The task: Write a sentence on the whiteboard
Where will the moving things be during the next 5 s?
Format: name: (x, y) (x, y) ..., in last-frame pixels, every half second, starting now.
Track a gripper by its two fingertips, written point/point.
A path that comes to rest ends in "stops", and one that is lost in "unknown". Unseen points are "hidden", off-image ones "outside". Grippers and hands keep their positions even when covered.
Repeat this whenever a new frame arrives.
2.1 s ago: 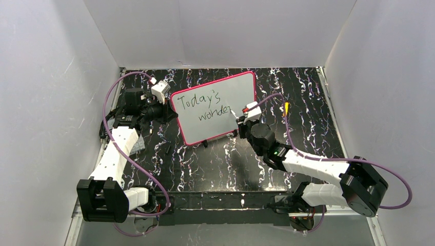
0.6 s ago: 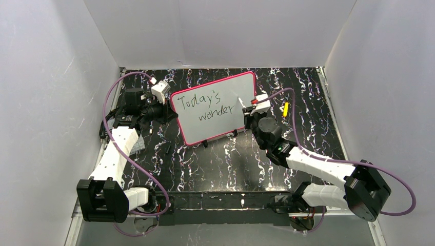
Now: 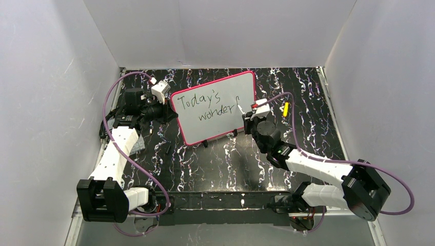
white marker: (243, 112) (243, 122) (241, 118) (243, 114) (245, 112) (245, 114) stops

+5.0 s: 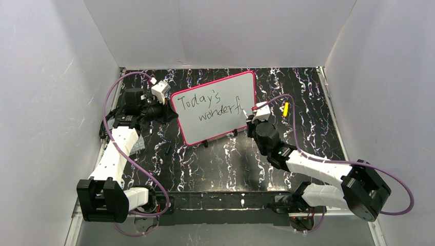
white marker: (246, 116) (246, 115) (247, 114) (248, 112) (250, 108) (249, 103) (251, 107) (253, 112) (254, 115) (255, 114) (264, 113)
robot's left gripper: (177, 114)/(178, 115) (177, 114)/(178, 115) (177, 114)/(178, 115) (177, 114)/(178, 115) (177, 114)/(178, 115) (177, 114)/(178, 115) (177, 114)/(178, 115) (177, 114)/(178, 115) (177, 114)/(178, 115) (177, 115)/(178, 115) (168, 118)/(180, 121)
robot's right gripper: (248, 118)/(249, 118) (249, 115)/(250, 115) (249, 115)/(250, 115) (250, 117)/(251, 117) (252, 110)/(253, 110) (251, 104)/(252, 104) (251, 116)/(252, 116) (254, 118)/(256, 118) (255, 117)/(256, 116) (255, 116)/(256, 116) (262, 109)/(264, 109)

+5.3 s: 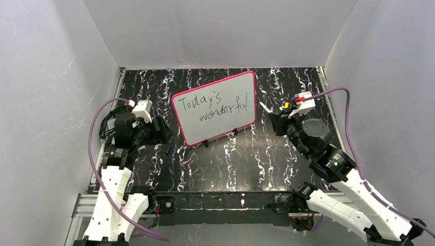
white marker: (269, 111) (259, 126) (260, 129) (261, 130) (262, 130) (262, 130) (259, 131) (254, 130) (238, 148) (233, 158) (230, 161)
black marker cap: (168, 148) (168, 148) (168, 148) (168, 148) (168, 148) (168, 148) hidden (179, 133) (206, 158) (213, 166) (215, 170)
robot's left gripper: (159, 132)/(173, 131) (160, 150)/(170, 146) (164, 154)/(172, 152) (164, 151)/(170, 151) (165, 151)/(169, 151) (167, 151)/(168, 151) (159, 133)/(160, 133) (175, 131)/(176, 132) (206, 160)/(206, 162) (212, 167)/(212, 169) (213, 171)/(214, 173)
robot's right gripper: (270, 113)/(271, 112) (261, 129)/(262, 129) (262, 131)/(264, 130) (263, 132)/(264, 131) (265, 133)/(266, 132) (265, 133)/(266, 132) (264, 133)/(265, 132) (258, 131)/(259, 130) (239, 147)/(240, 147) (238, 157)/(238, 156) (236, 158)/(236, 157)

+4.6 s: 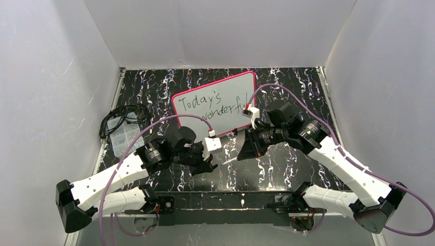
white marker: (232, 160) (230, 161) (229, 163) (228, 165) (228, 168) (227, 169) (225, 169) (223, 164) (223, 149) (226, 139) (226, 144)
black marker cap: (214, 167) (215, 170) (215, 170) (216, 171) (217, 173) (216, 174) (214, 173) (211, 167) (211, 149) (214, 138) (213, 144)
robot's left gripper: (212, 168)/(213, 170) (214, 171)/(214, 172) (214, 171)/(215, 172) (216, 172)/(216, 173) (216, 173)/(216, 175) (214, 174)/(215, 176) (213, 170)/(214, 176) (209, 158)/(215, 173) (199, 148)/(213, 155) (203, 144)/(218, 149) (206, 138)/(215, 144)
robot's right gripper: (238, 157)/(238, 157) (235, 158)/(236, 158) (235, 159)/(235, 159) (233, 162)/(234, 162) (232, 165)/(232, 165) (230, 168)/(230, 167) (228, 167)/(228, 167) (227, 163)/(227, 162) (230, 147)/(230, 147) (233, 140)/(233, 139) (231, 145)/(231, 144)

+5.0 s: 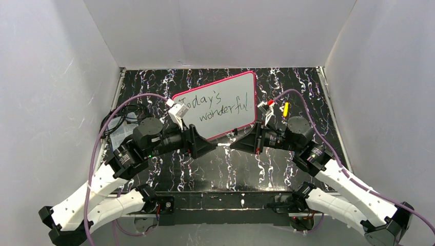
white marker: (226, 145) (225, 146) (224, 148) (224, 151) (225, 152) (226, 154) (225, 155) (223, 156) (222, 158) (214, 156) (191, 149)
black marker cap: (213, 145) (212, 147) (211, 149) (211, 152) (213, 154) (214, 156) (213, 157) (212, 158) (211, 160) (206, 161) (188, 158)
robot's left gripper: (206, 140)/(215, 145) (206, 147)/(210, 152) (208, 150)/(210, 154) (210, 152)/(211, 154) (213, 155)/(213, 157) (215, 157)/(215, 159) (216, 158)/(216, 160) (215, 152)/(219, 164) (217, 157)/(221, 169) (220, 162)/(221, 164) (187, 158)/(189, 158)
robot's right gripper: (230, 145)/(231, 144) (230, 146)/(230, 145) (230, 148)/(230, 147) (230, 150)/(230, 149) (231, 152)/(230, 151) (231, 153)/(231, 152) (232, 153)/(231, 153) (227, 152)/(227, 152) (227, 156)/(227, 156) (225, 154)/(230, 151) (253, 124)/(269, 127)

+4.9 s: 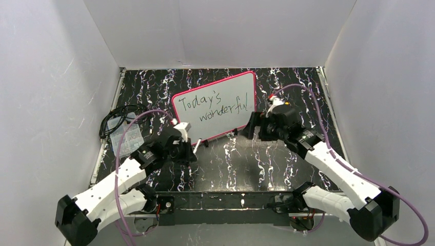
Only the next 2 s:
white marker: (196, 148) (171, 154) (177, 157) stops
black marker cap: (192, 156) (172, 164) (181, 166) stops
robot's left gripper: (194, 158)/(196, 159) (172, 161)/(174, 160) (163, 160)/(177, 154) (141, 122)/(164, 116) unknown
robot's right gripper: (242, 132)/(258, 133) (281, 116)/(298, 124) (288, 114)/(308, 120) (299, 109)/(323, 112) unknown

